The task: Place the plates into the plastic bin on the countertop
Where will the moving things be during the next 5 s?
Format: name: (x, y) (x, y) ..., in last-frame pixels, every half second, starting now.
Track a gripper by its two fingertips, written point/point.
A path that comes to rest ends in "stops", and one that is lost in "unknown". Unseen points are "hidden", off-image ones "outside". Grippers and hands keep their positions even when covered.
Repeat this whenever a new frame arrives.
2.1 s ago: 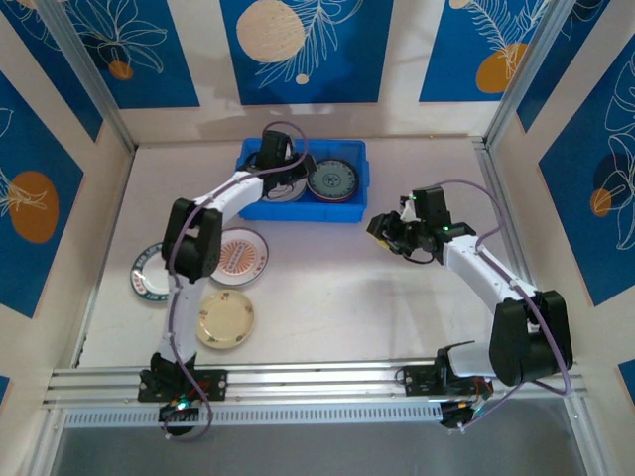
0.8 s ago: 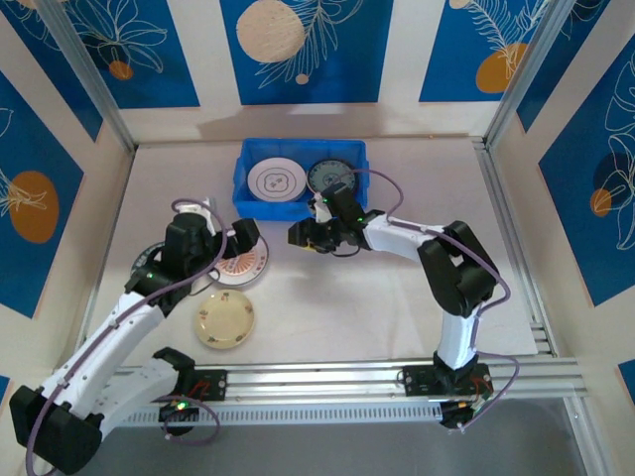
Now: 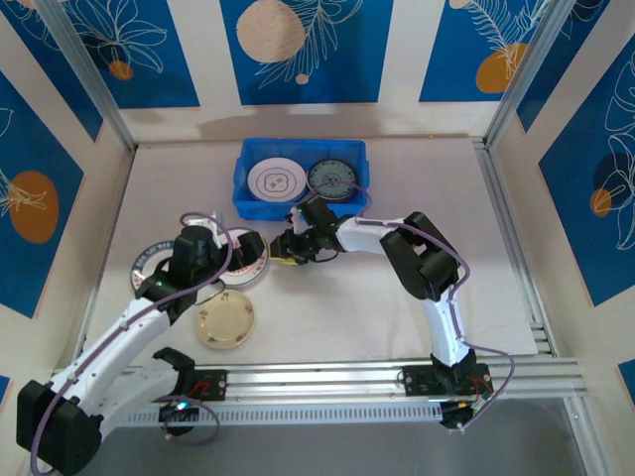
white plate with orange sunburst: (236, 256) (235, 256) (234, 256) (250, 244) (276, 225) (300, 223) (295, 216) (291, 192) (286, 178) (281, 172) (276, 175)
robot's left gripper: (230, 249)/(259, 239) (229, 251)/(258, 241) (230, 253)/(258, 243) (230, 254)/(260, 245) (237, 226)/(268, 220) (254, 224)/(274, 219) (263, 216)/(264, 216) (254, 222)/(266, 215) (226, 236)/(251, 223) (221, 239)/(245, 224) (222, 242)/(246, 227)
robot's right gripper: (271, 257)/(280, 260) (264, 255)/(272, 259) (262, 257)/(265, 258) (271, 259)/(271, 260) (305, 231)/(306, 231) (329, 234)/(329, 234) (324, 227)/(328, 230) (322, 209)/(323, 210) (313, 173)/(314, 173) (305, 175)/(306, 176) (298, 175)/(303, 179)

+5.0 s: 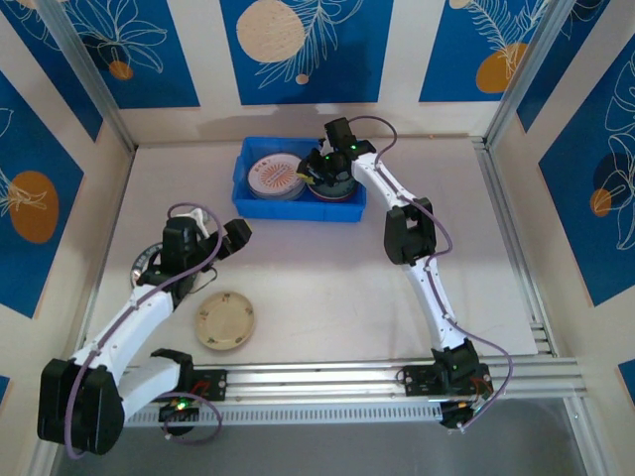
robot's left gripper: (222, 242)/(246, 227) (223, 243)/(247, 228) (223, 242)/(247, 227) (224, 242)/(248, 227) (225, 242)/(249, 227) (222, 237)/(247, 222) (184, 229)/(208, 209) (170, 264)/(192, 239) (167, 265)/(188, 240) (169, 266)/(190, 242) (171, 270)/(191, 245)
robot's right gripper: (298, 175)/(302, 178) (297, 176)/(306, 181) (297, 185)/(308, 189) (298, 184)/(306, 186) (298, 186)/(304, 189) (293, 171)/(299, 174) (241, 206)/(254, 209) (215, 241)/(225, 243) (207, 258)/(215, 260) (196, 267)/(205, 269) (193, 266)/(200, 268)

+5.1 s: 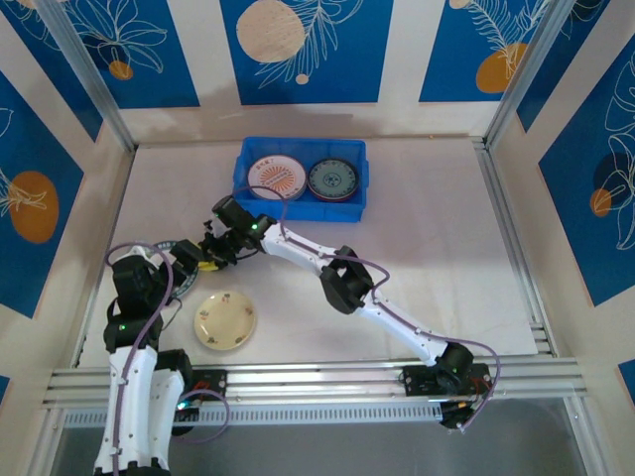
white plate with green rim: (165, 271) (164, 271) (177, 275) (208, 263) (245, 255) (296, 246) (300, 234) (303, 222) (305, 209) (301, 191) (288, 166)
robot's left gripper: (172, 271)/(191, 246) (173, 273)/(192, 249) (176, 271)/(196, 247) (176, 246)/(196, 224) (200, 225)/(223, 209) (237, 234)/(259, 226) (264, 234)/(272, 230) (270, 229)/(271, 229) (269, 229)/(270, 228) (239, 225)/(264, 217) (234, 224)/(259, 216)
robot's right gripper: (193, 266)/(200, 268) (196, 268)/(198, 269) (212, 268)/(212, 268) (241, 250)/(242, 250) (280, 250)/(281, 250) (336, 247)/(337, 248) (334, 240)/(334, 241) (332, 238)/(334, 240) (328, 234)/(329, 234) (326, 183)/(327, 184) (311, 166)/(312, 167)

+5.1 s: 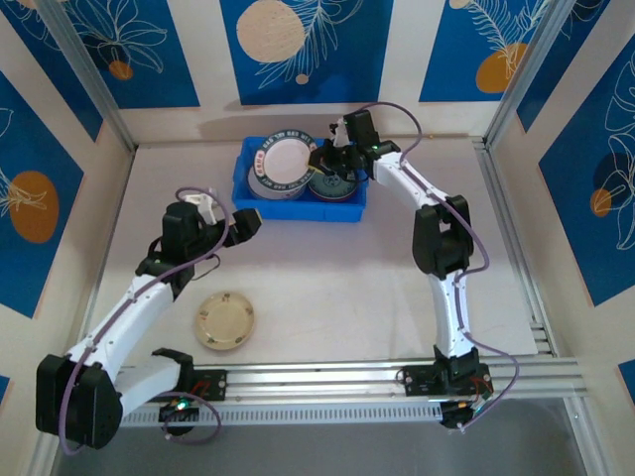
white plate with green rim: (286, 161) (279, 161) (276, 165) (276, 171) (277, 176) stops
robot's right gripper: (309, 164)/(310, 165) (298, 165)/(299, 165) (295, 167)/(296, 168) (295, 174)/(295, 174) (291, 173)/(300, 178) (297, 181)/(308, 185) (303, 180)/(316, 182) (303, 173)/(310, 175) (300, 179)/(306, 181) (299, 174)/(307, 179) (284, 203)/(294, 204)

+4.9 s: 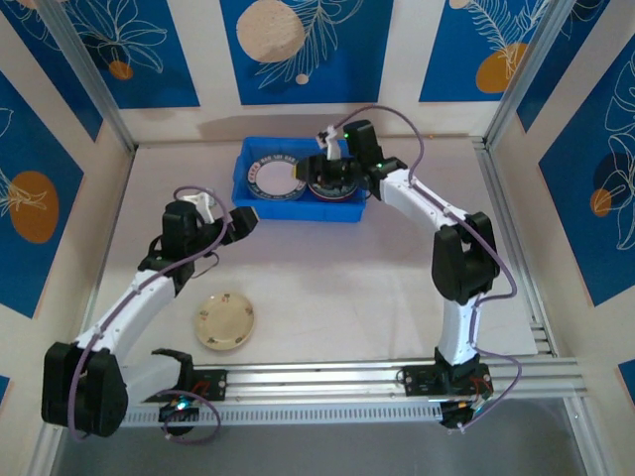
cream floral plate: (224, 319) (224, 319) (224, 319) (224, 319) (223, 320) (222, 322) (222, 323) (238, 313) (281, 262) (294, 248) (297, 237)
robot's left gripper: (229, 224)/(253, 214) (209, 235)/(228, 221) (209, 250)/(228, 236) (209, 255)/(229, 240) (206, 256)/(225, 241) (206, 257)/(225, 242) (206, 258)/(225, 243) (207, 257)/(226, 242) (231, 244)/(250, 235) (262, 245)/(269, 243) (270, 240)/(272, 239)
robot's right gripper: (292, 176)/(301, 178) (258, 264)/(271, 260) (260, 290)/(269, 287) (250, 298)/(258, 296) (245, 305)/(252, 303) (245, 308)/(250, 307) (244, 311)/(246, 310) (265, 303)/(265, 303) (314, 256)/(314, 256) (323, 249)/(324, 249) (325, 247)/(325, 247)

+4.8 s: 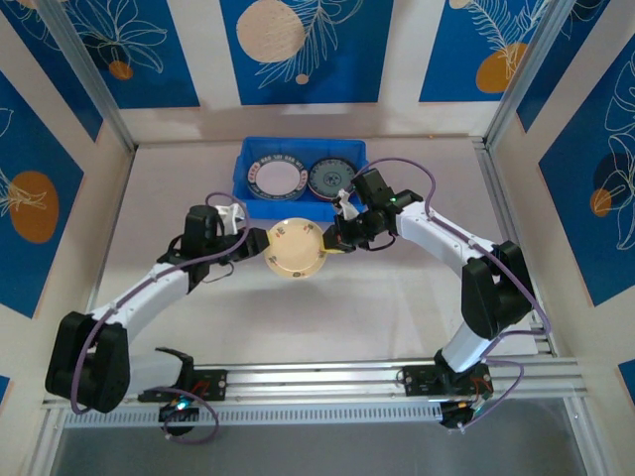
cream floral plate: (295, 247) (301, 218) (307, 190) (313, 171) (326, 173) (333, 177) stops
robot's left gripper: (267, 240)/(272, 239) (272, 236)/(273, 236) (278, 196)/(278, 195) (286, 166)/(286, 166) (305, 171)/(305, 170) (311, 174)/(312, 173) (300, 173)/(326, 164) (279, 172)/(309, 165) (228, 213)/(264, 217) (175, 237)/(213, 236) (179, 238)/(213, 236)
robot's right gripper: (324, 248)/(324, 249) (324, 241)/(328, 242) (373, 202)/(383, 208) (382, 194)/(391, 202) (384, 193)/(392, 200) (384, 193)/(391, 200) (382, 194)/(390, 201) (376, 190)/(390, 199) (349, 224)/(382, 224) (340, 233)/(374, 223) (381, 217)/(416, 215)

